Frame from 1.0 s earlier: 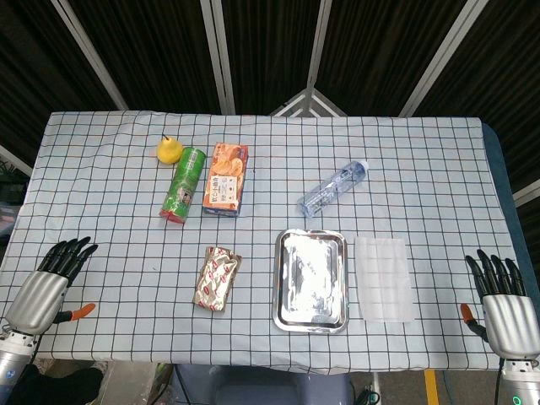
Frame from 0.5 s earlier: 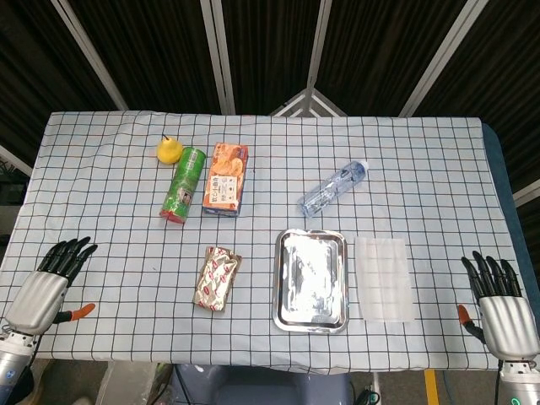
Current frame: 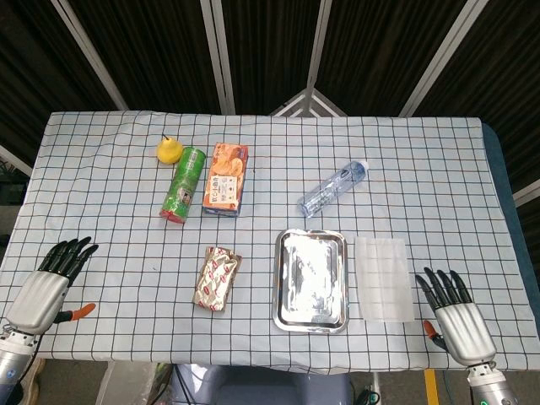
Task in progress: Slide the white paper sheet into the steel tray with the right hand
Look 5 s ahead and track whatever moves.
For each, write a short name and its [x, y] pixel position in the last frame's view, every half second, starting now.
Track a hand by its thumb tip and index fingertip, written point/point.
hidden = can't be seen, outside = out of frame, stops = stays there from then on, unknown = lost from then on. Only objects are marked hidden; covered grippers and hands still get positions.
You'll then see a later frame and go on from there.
white paper sheet: [384, 279] [384, 279] [384, 279] [384, 279] [383, 278] [385, 275] [352, 277] [329, 291] [329, 295] [319, 289] [313, 292]
right hand: [425, 321]/[417, 276] [406, 319]/[393, 276] [406, 327]/[392, 284] [411, 327]/[397, 287] [406, 319]/[402, 303] [392, 310]/[391, 303] [361, 303]/[360, 297] [350, 321]/[347, 315] [354, 327]/[348, 322] [339, 321]/[335, 317] [333, 327]/[330, 321]

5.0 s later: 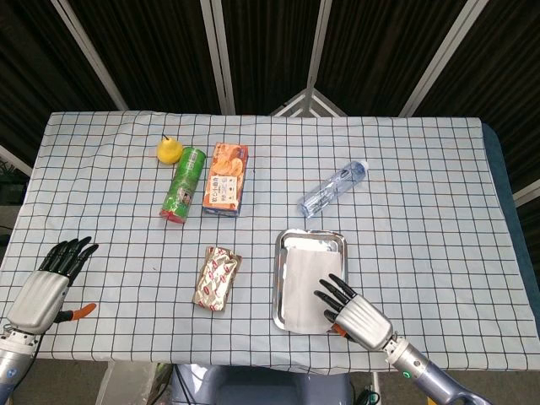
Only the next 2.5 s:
white paper sheet: [313, 292] [312, 283] stops
right hand: [333, 327]/[330, 321] [333, 316]/[330, 311] [333, 314]/[322, 300] [333, 321]/[307, 289] [343, 318]/[315, 282] [401, 311]/[380, 268]

